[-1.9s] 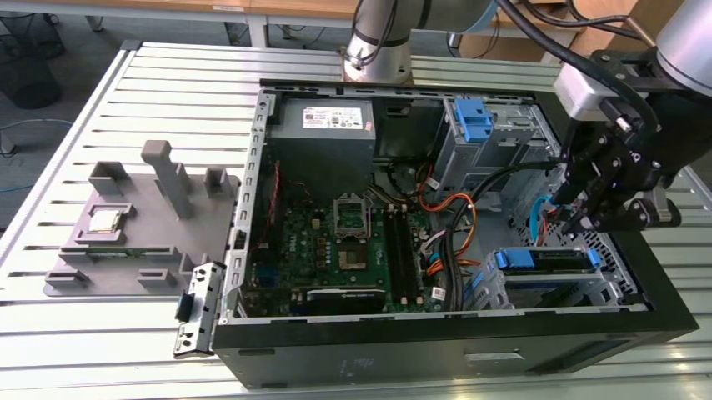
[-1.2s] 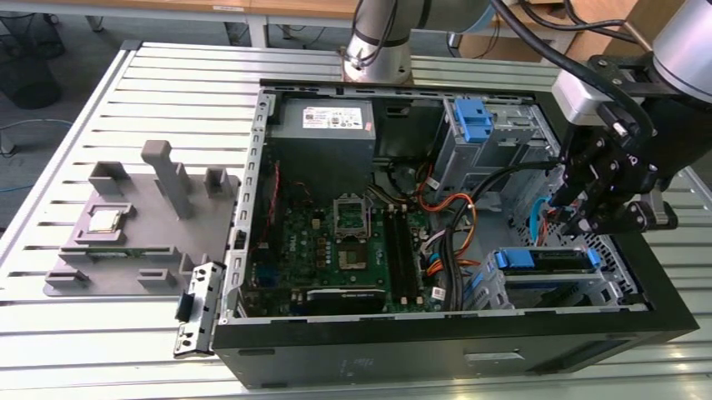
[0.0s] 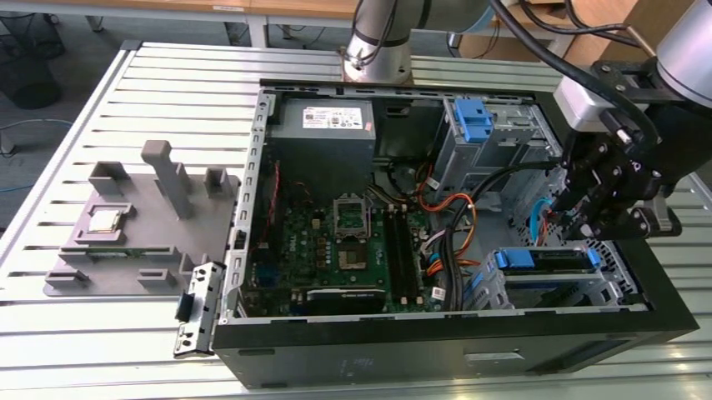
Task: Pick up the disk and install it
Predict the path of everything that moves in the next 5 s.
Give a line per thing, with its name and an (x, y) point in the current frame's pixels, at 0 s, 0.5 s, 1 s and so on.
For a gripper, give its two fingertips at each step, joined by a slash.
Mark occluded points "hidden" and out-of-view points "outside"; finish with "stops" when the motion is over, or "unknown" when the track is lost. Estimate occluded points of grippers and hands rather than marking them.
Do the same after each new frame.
gripper: (567, 206)/(580, 234) (566, 209)/(578, 236) (565, 210)/(578, 237) (565, 210)/(578, 237) (565, 210)/(577, 236) (566, 213)/(576, 233) (568, 217)/(574, 230) stops

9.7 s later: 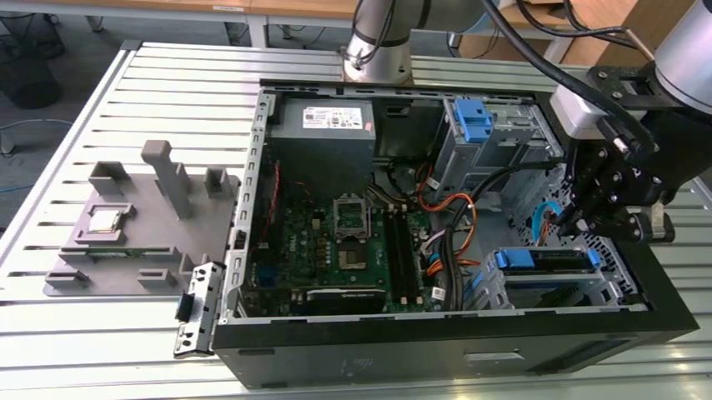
gripper: (573, 223)/(576, 228) (574, 223)/(577, 229) (575, 227)/(578, 232) (577, 232)/(580, 237) (577, 233)/(580, 239) (573, 234)/(575, 240) (571, 234)/(573, 240) (575, 235)/(578, 240) stops

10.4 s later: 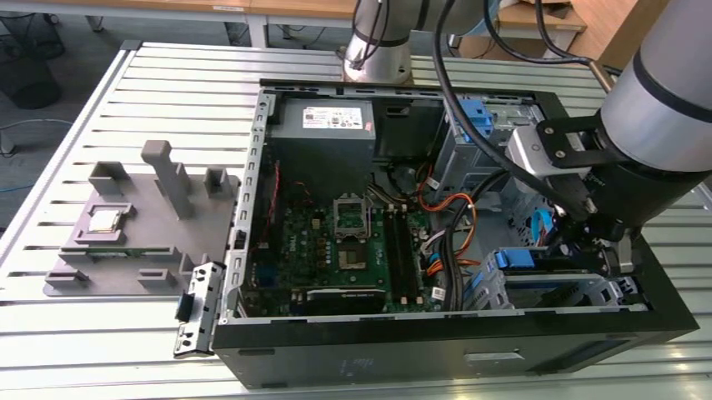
gripper: (561, 244)/(564, 250) (561, 245)/(563, 251) (559, 247)/(562, 252) (559, 247)/(561, 253) (559, 247)/(561, 253) (556, 242)/(563, 259) (559, 238)/(566, 256) (565, 231)/(573, 249) (567, 228)/(575, 246) stops

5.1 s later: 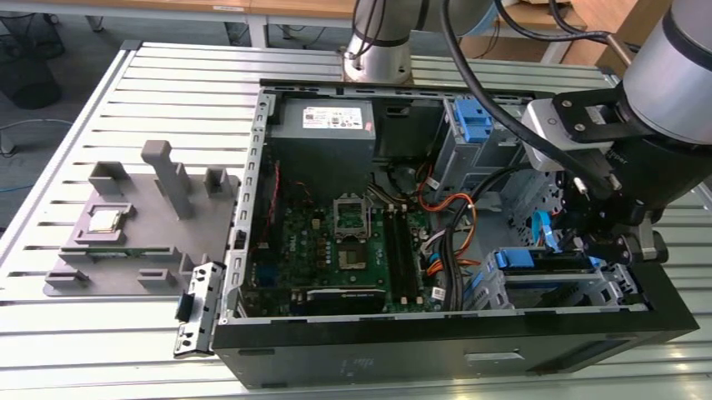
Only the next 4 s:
gripper: (569, 226)/(577, 244) (569, 226)/(577, 244) (559, 228)/(566, 246) (554, 229)/(561, 247) (556, 229)/(563, 247) (558, 228)/(566, 247) stops

